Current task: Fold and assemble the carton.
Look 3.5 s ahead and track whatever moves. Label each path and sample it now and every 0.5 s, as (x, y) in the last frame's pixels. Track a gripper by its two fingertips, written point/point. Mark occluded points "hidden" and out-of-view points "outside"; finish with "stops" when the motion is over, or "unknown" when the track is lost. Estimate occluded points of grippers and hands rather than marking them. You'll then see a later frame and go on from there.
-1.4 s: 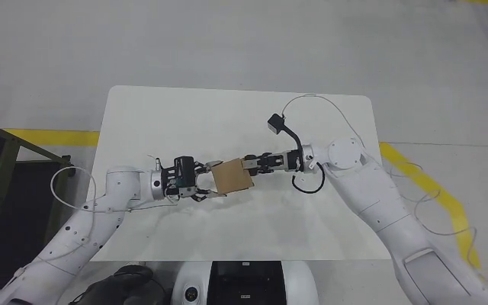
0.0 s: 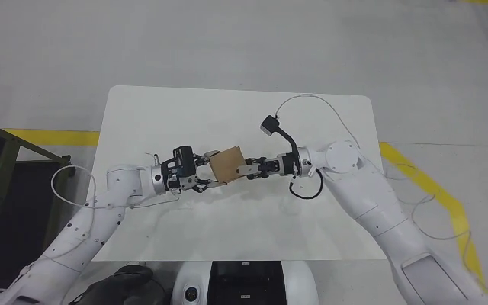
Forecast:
robot's left gripper: (220, 153)/(226, 184) (221, 153)/(227, 184) (220, 155)/(225, 185) (219, 158)/(225, 188) (208, 146)/(217, 189) (177, 123)/(194, 169) (142, 102)/(169, 141) (127, 91)/(159, 127)
robot's right gripper: (239, 172)/(242, 170) (235, 178)/(239, 173) (253, 166)/(255, 163) (269, 164)/(269, 157) (271, 166)/(270, 155) (290, 148)/(300, 128) (315, 125)/(341, 105) (329, 114)/(363, 94)

